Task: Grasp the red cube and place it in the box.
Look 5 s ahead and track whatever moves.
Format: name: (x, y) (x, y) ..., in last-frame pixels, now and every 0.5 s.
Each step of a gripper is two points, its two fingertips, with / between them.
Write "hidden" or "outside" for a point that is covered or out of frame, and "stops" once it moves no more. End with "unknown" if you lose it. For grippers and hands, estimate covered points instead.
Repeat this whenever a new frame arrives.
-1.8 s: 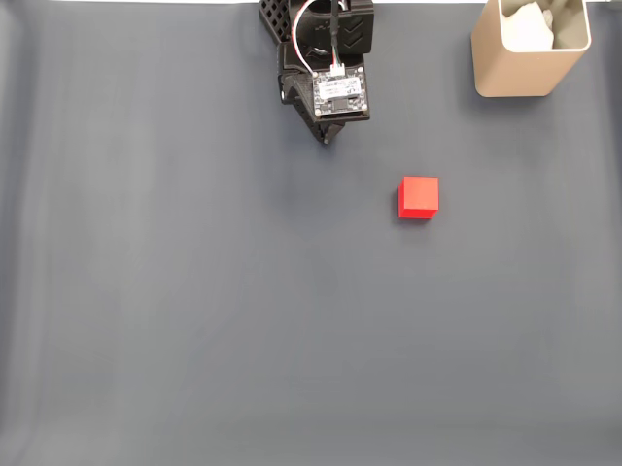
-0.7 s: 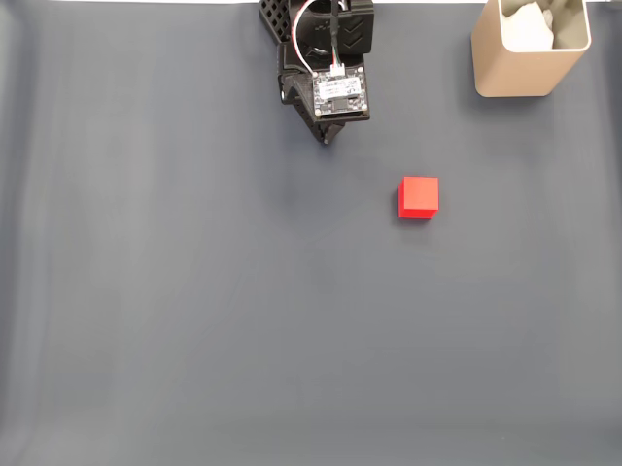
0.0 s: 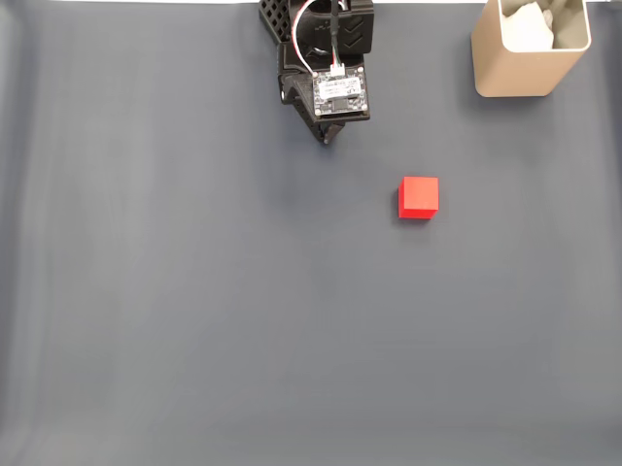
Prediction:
black robot gripper: (323, 143)/(327, 144) (323, 143)/(327, 144) (323, 143)/(327, 144) (323, 143)/(327, 144) (323, 143)/(327, 144) (321, 154)/(326, 154) (323, 160)/(330, 161) (347, 150)/(355, 151) (385, 120)/(394, 121) (418, 103)/(427, 103) (426, 119)/(467, 110)

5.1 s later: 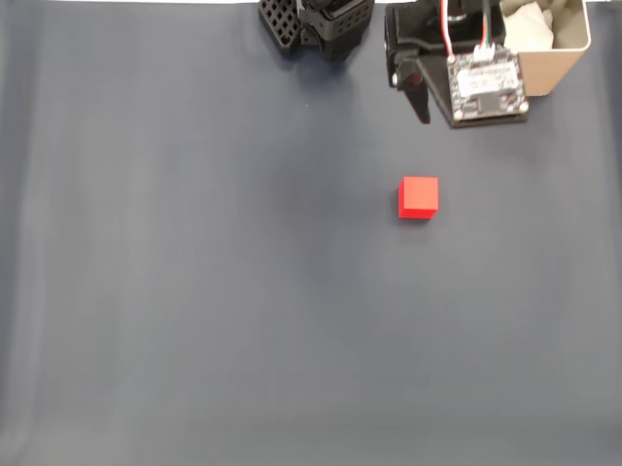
black robot gripper: (427, 123)/(475, 113) (413, 153)/(477, 141) (400, 182)/(479, 170) (393, 204)/(480, 192) (395, 209)/(480, 201) (397, 203)/(478, 194) (400, 200)/(481, 190) (404, 204)/(486, 192) (407, 206)/(489, 194) (411, 205)/(493, 193) (414, 204)/(480, 194)

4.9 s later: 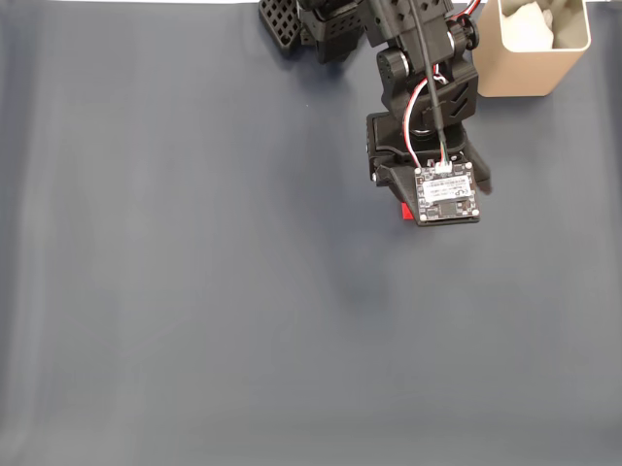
red cube: (422, 198) (422, 198) (433, 154) (444, 111) (479, 55) (509, 21) (531, 17) (544, 18) (548, 11) (549, 4) (543, 14)
black robot gripper: (414, 204)/(488, 193) (414, 204)/(448, 199) (424, 162)/(453, 151) (433, 119)/(459, 103) (477, 62)/(489, 43) (513, 25)/(515, 6) (539, 20)/(533, 4) (553, 21)/(543, 5) (559, 13)/(548, 3) (561, 5)/(548, 0) (553, 13)/(544, 0)

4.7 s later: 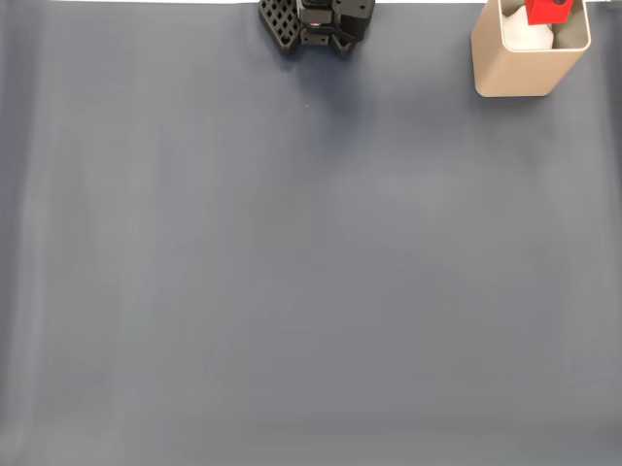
red cube: (548, 4) (539, 21) (530, 37) (528, 41) (528, 41) hidden (528, 41) stops
black robot gripper: (560, 4)/(547, 0) (548, 19)/(542, 0) (536, 34)/(537, 0) (537, 40)/(537, 8) (537, 45)/(534, 27) (437, 141)/(445, 133) (323, 169)/(330, 170) (311, 162)/(319, 163) (312, 157)/(317, 158) (315, 150)/(319, 151) (319, 145)/(323, 147)

